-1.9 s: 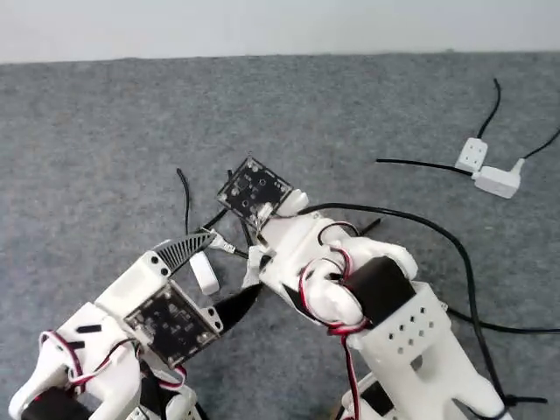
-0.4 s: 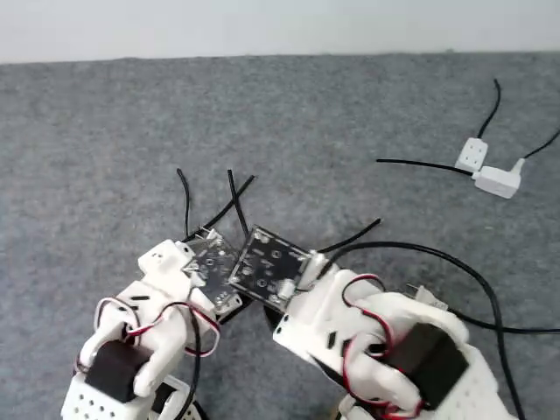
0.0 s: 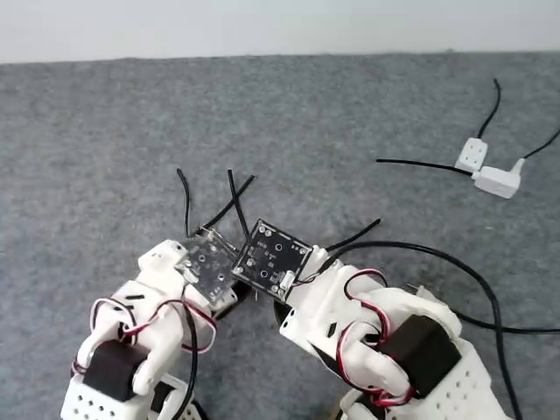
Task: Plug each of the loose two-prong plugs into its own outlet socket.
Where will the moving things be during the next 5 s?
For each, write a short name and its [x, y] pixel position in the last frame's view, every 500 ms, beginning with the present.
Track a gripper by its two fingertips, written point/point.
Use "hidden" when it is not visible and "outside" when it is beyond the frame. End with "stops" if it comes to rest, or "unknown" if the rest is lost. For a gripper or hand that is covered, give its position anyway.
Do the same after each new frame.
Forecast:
left gripper: [215, 239]/[255, 284] [174, 213]/[220, 237] [150, 197]/[199, 207] [150, 196]/[200, 204] [150, 195]/[200, 204] [150, 195]/[200, 204] [145, 193]/[195, 200] stops
right gripper: [274, 298]/[296, 270] [282, 283]/[307, 256] [284, 265]/[312, 243] [277, 254]/[306, 236] [270, 253]/[301, 240] [270, 249]/[302, 240] [271, 262]/[296, 250] stops

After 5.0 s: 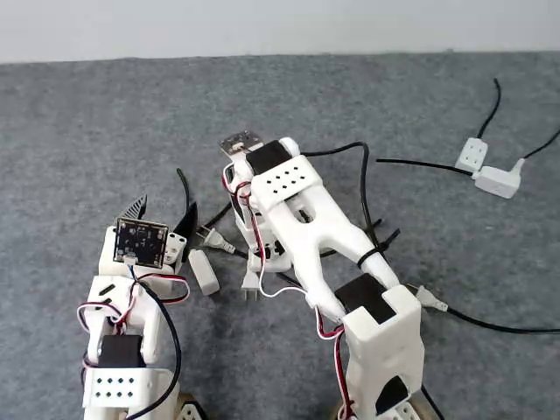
white outlet socket with black cord: [270, 259] [269, 259] [268, 259] [264, 261] [261, 261] [259, 256] [257, 250] stops
left gripper: [146, 194]/[196, 201] [146, 194]/[196, 201] [144, 194]/[194, 200] [135, 193]/[185, 197] [127, 192]/[178, 193] stops
right gripper: [270, 260]/[296, 248] [269, 260]/[295, 247] [268, 260]/[293, 247] [264, 261]/[289, 247] [261, 262]/[286, 248] [259, 263]/[284, 247] [255, 254]/[280, 241] [259, 248]/[285, 237] [268, 249]/[294, 238] [278, 268]/[303, 255] [287, 288]/[312, 273]

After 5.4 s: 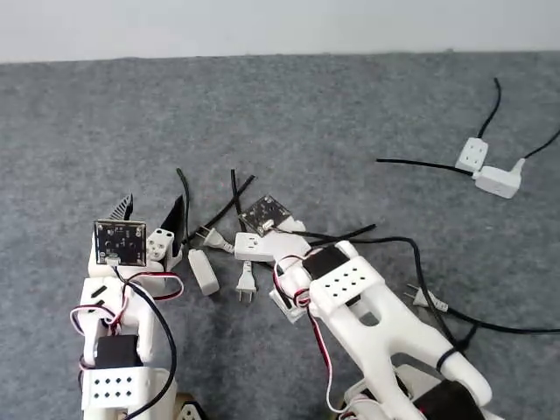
left gripper: [131, 194]/[182, 195] [128, 194]/[179, 194] [125, 193]/[175, 193] [119, 193]/[169, 191] [101, 196]/[151, 189] [84, 199]/[134, 187] [87, 198]/[137, 187] [89, 198]/[139, 187] [130, 205]/[181, 200] [163, 205]/[214, 215] [183, 201]/[234, 228]
right gripper: [295, 304]/[319, 287] [279, 299]/[304, 282] [264, 294]/[288, 277] [247, 288]/[272, 271] [227, 276]/[256, 262] [220, 274]/[253, 261] [234, 277]/[251, 268] [242, 263]/[255, 253] [251, 236]/[263, 225] [252, 220]/[264, 210] [247, 215]/[259, 204]

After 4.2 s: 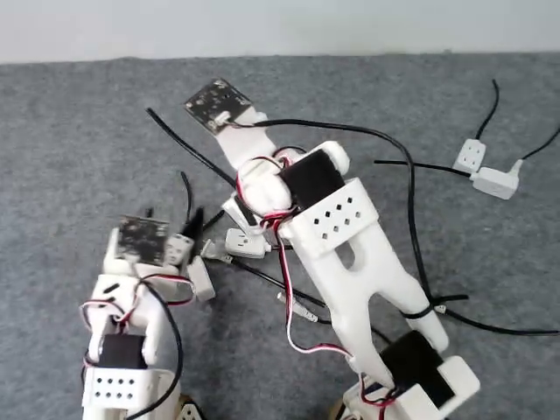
left gripper: [150, 208]/[202, 207] [171, 204]/[222, 220] [191, 199]/[241, 233] [194, 196]/[242, 234] [185, 198]/[233, 234] [180, 196]/[229, 229] [150, 192]/[203, 203] [132, 194]/[187, 193] [133, 200]/[185, 200] stops
right gripper: [255, 224]/[267, 213] [250, 218]/[262, 208] [245, 212]/[257, 202] [248, 221]/[262, 209] [249, 231]/[272, 215] [255, 235]/[280, 218] [285, 246]/[311, 231] [306, 263]/[333, 249] [299, 289]/[326, 273] [286, 299]/[311, 282] [290, 297]/[313, 283]

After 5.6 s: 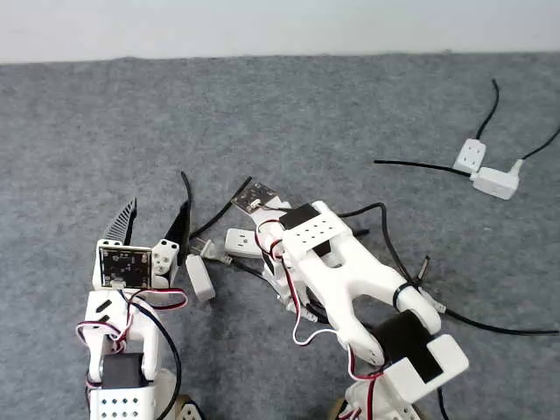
left gripper: [136, 198]/[188, 199] [136, 198]/[189, 199] [147, 196]/[200, 201] [167, 198]/[220, 216] [178, 205]/[227, 222] [179, 206]/[227, 221] [178, 206]/[229, 221] [184, 209]/[234, 224] [190, 208]/[238, 230] [196, 209]/[243, 230] [198, 214]/[246, 232]
right gripper: [293, 296]/[309, 285] [294, 295]/[308, 286] [284, 264]/[297, 254] [257, 264]/[269, 254] [249, 262]/[261, 251] [248, 260]/[261, 250] [249, 258]/[261, 247] [251, 258]/[263, 247] [250, 260]/[263, 250] [255, 262]/[267, 252] [257, 261]/[270, 250]

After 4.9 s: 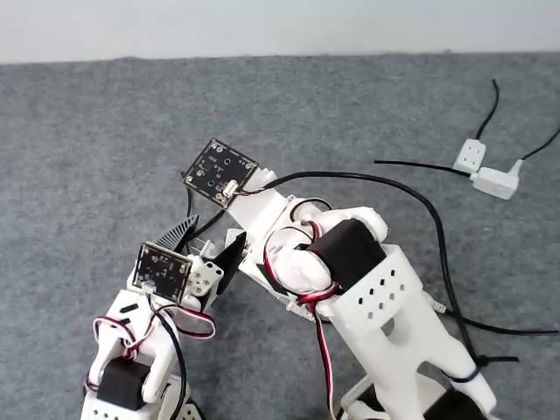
left gripper: [199, 214]/[246, 232] [198, 214]/[246, 232] [184, 213]/[232, 226] [197, 214]/[242, 235] [211, 219]/[249, 247] [200, 217]/[240, 238] [152, 209]/[202, 209] [141, 205]/[191, 203] [121, 204]/[171, 197] stops
right gripper: [257, 261]/[270, 250] [257, 261]/[270, 250] [255, 263]/[267, 253] [254, 264]/[266, 254] [250, 268]/[262, 258] [250, 265]/[262, 255] [245, 251]/[259, 241] [237, 236]/[251, 227] [238, 238]/[253, 230] stops

